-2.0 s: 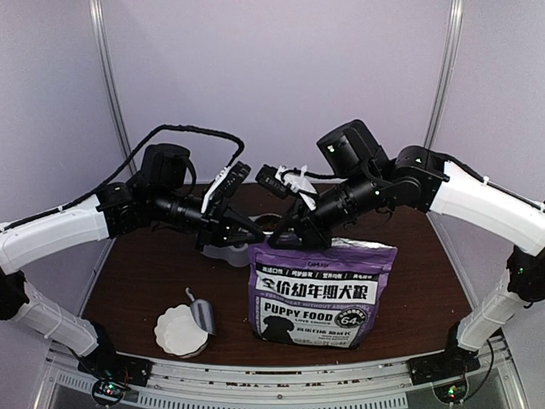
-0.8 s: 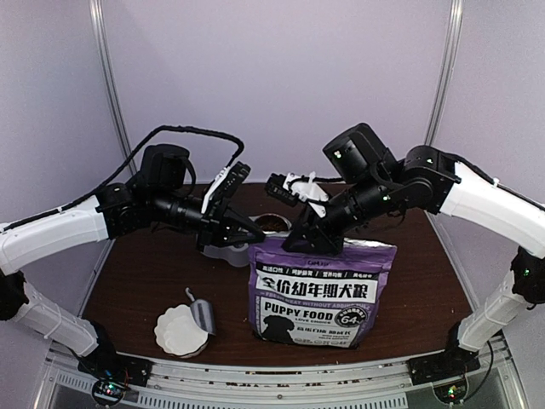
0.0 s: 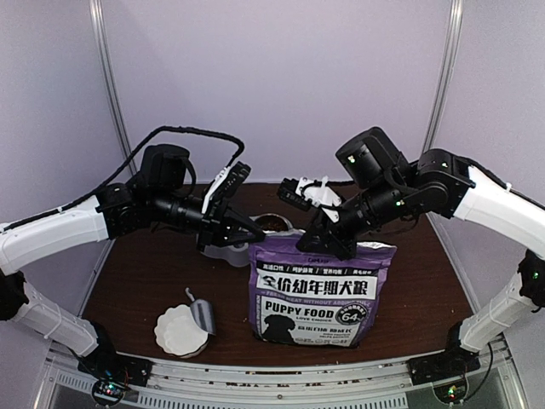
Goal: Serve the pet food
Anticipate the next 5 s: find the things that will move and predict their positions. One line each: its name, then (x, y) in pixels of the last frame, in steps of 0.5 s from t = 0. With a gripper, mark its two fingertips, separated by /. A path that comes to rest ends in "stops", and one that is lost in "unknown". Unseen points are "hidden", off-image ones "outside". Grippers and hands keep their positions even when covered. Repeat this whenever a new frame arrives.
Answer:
purple puppy food bag: (318, 290) (317, 289) (316, 287) (315, 285) (314, 284) (313, 283) (313, 283) (312, 282) (310, 280) stops
robot's right gripper: (300, 245)/(301, 243) (306, 246)/(307, 241) (311, 244)/(313, 239) (319, 243)/(319, 240) (328, 239)/(328, 238) (335, 239)/(337, 233) (338, 238)/(341, 232) (343, 236)/(344, 235) (349, 235)/(349, 234) stops

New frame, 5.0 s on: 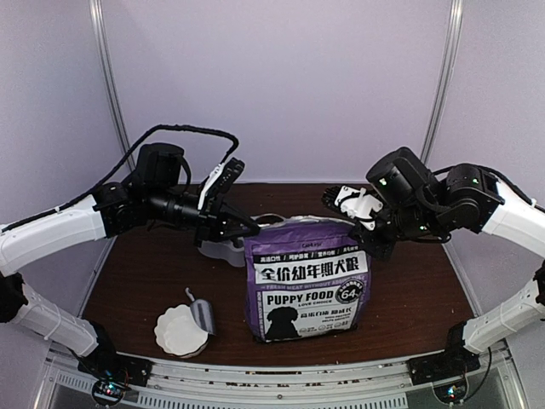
purple puppy food bag: (307, 278) (307, 276) (306, 276) (305, 275) (304, 273) (300, 272) (294, 272) stops
robot's left gripper: (257, 229)/(257, 229) (256, 227)/(256, 228) (255, 226)/(255, 226) (254, 225)/(254, 226) (251, 224)/(251, 225) (246, 223)/(246, 224) (242, 225)/(242, 225) (241, 224)/(241, 224) (240, 215)/(240, 222) (270, 187)/(275, 211) (285, 227)/(286, 233)
robot's right gripper: (352, 234)/(353, 233) (356, 233)/(356, 233) (359, 233)/(360, 230) (362, 232)/(362, 232) (367, 232)/(368, 231) (363, 243)/(378, 220) (352, 227)/(361, 211) (347, 226)/(351, 217) (350, 224)/(350, 224) (350, 228)/(350, 227) (352, 229)/(352, 228)

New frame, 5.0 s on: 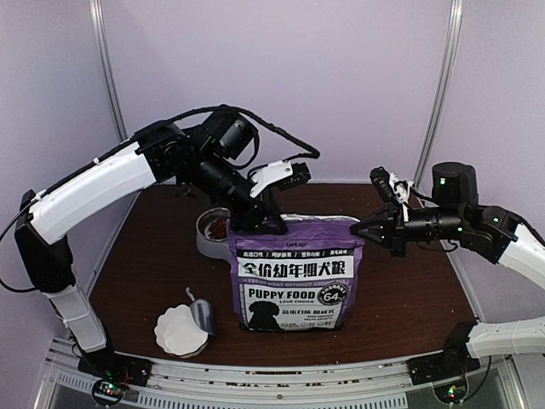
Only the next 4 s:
purple puppy food bag: (295, 272) (292, 273) (288, 276) (290, 275) (316, 260) (386, 212) (414, 209) stops
robot's left gripper: (285, 227)/(286, 233) (289, 228)/(290, 237) (304, 235)/(304, 236) (325, 231)/(326, 232) (310, 203)/(319, 226) (180, 172)/(202, 178) (121, 208)/(148, 204) (97, 233)/(125, 226) (96, 241)/(126, 237)
robot's right gripper: (352, 229)/(352, 228) (349, 232)/(350, 232) (345, 235)/(345, 235) (344, 235)/(344, 235) (367, 215)/(368, 215) (432, 186)/(432, 186) (415, 183)/(445, 190) (435, 187)/(466, 197) (423, 224)/(454, 230)

